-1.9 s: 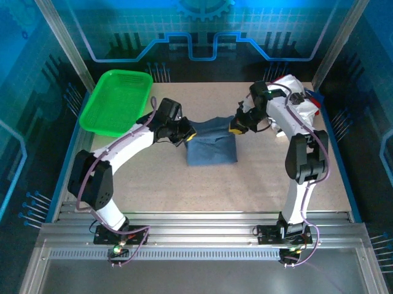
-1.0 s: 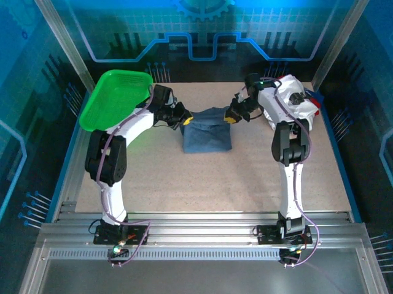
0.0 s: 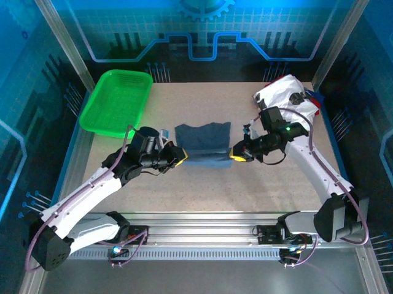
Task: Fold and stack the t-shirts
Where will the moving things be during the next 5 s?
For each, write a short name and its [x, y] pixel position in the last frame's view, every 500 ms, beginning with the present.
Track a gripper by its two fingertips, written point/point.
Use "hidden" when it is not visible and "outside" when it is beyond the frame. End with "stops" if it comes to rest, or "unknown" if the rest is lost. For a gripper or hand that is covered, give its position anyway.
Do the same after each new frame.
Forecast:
blue t-shirt: [204, 146] [203, 144] [202, 143] [201, 143] [201, 143] [202, 144] [203, 150] [205, 156] [206, 161] [207, 159] [204, 139]
robot's left gripper: [186, 156]/[186, 156] [184, 133]/[184, 133] [173, 126]/[185, 111] [170, 129]/[184, 117] [169, 133]/[182, 123] [178, 125]/[182, 122] [183, 98]/[183, 98] [184, 108]/[185, 108] [156, 171]/[168, 162] [195, 147]/[202, 143] [195, 117]/[201, 111]
robot's right gripper: [231, 156]/[232, 157] [223, 127]/[224, 128] [223, 118]/[232, 125] [218, 121]/[229, 125] [208, 115]/[218, 117] [202, 117]/[204, 118] [207, 92]/[207, 93] [213, 110]/[213, 110] [225, 171]/[237, 174] [220, 150]/[225, 152] [207, 115]/[214, 119]

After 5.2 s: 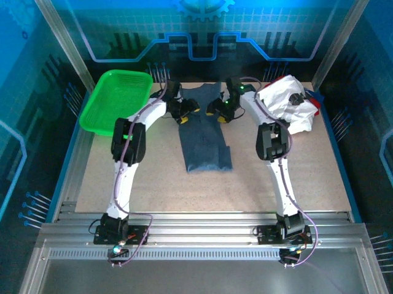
blue t-shirt: [201, 127] [201, 127] [201, 127] [201, 127] [202, 127] [203, 127] [203, 126] [202, 122] stops
robot's left gripper: [188, 119]/[198, 110] [195, 128]/[207, 123] [193, 150]/[205, 148] [192, 147]/[204, 146] [197, 148]/[201, 148] [195, 145]/[196, 145] [191, 143]/[191, 143] [187, 129]/[187, 129] [181, 116]/[181, 116] [177, 112]/[178, 112] [179, 111]/[183, 109]
robot's right gripper: [207, 114]/[217, 120] [223, 129]/[234, 132] [226, 147]/[236, 150] [226, 148]/[234, 150] [225, 150]/[230, 151] [228, 145]/[229, 145] [228, 142]/[228, 143] [223, 120]/[223, 120] [216, 106]/[216, 106] [214, 103]/[214, 103] [210, 103]/[216, 105]

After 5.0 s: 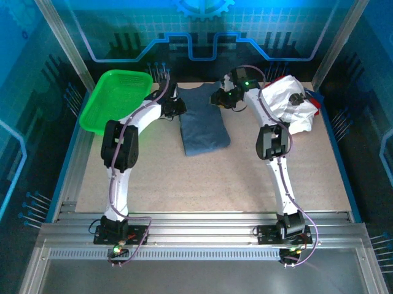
blue t-shirt: [201, 119] [201, 119] [201, 119] [201, 120] [205, 126] [211, 141] [214, 151] [215, 144] [214, 141] [214, 138] [214, 137]
robot's left gripper: [179, 110]/[183, 109] [167, 106]/[180, 99] [179, 154]/[192, 146] [184, 154]/[195, 146] [190, 151]/[190, 151] [191, 169]/[191, 168] [191, 170]/[191, 170] [194, 139]/[194, 139] [195, 129]/[195, 129] [181, 101]/[193, 85] [165, 146]/[180, 137]
robot's right gripper: [210, 103]/[216, 105] [220, 105]/[230, 111] [224, 132]/[235, 137] [221, 139]/[231, 144] [223, 143]/[223, 144] [229, 172]/[230, 173] [234, 172]/[235, 172] [237, 139]/[237, 139] [234, 128]/[237, 130] [237, 105]/[251, 112] [228, 138]/[245, 142]

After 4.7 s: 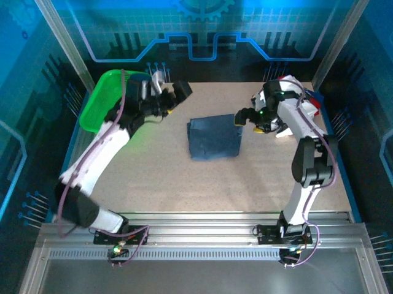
blue t-shirt: [214, 137] [214, 137] [212, 125] [229, 86] [257, 67] [278, 78] [283, 88] [284, 94] [285, 99] stops
robot's left gripper: [178, 103]/[192, 91] [148, 156]/[164, 147] [137, 163]/[155, 154] [144, 154]/[163, 147] [143, 150]/[162, 142] [145, 150]/[163, 142] [146, 151]/[164, 143] [146, 154]/[164, 145] [146, 156]/[164, 147] [131, 150]/[151, 141] [117, 156]/[137, 149]
robot's right gripper: [236, 124]/[253, 130] [227, 137]/[243, 140] [228, 123]/[229, 123] [234, 68]/[235, 68] [268, 59]/[268, 59] [288, 69]/[288, 69] [298, 95]/[299, 95] [296, 99]/[300, 104] [305, 92]/[317, 106] [267, 126]/[288, 132] [261, 140]/[283, 141]

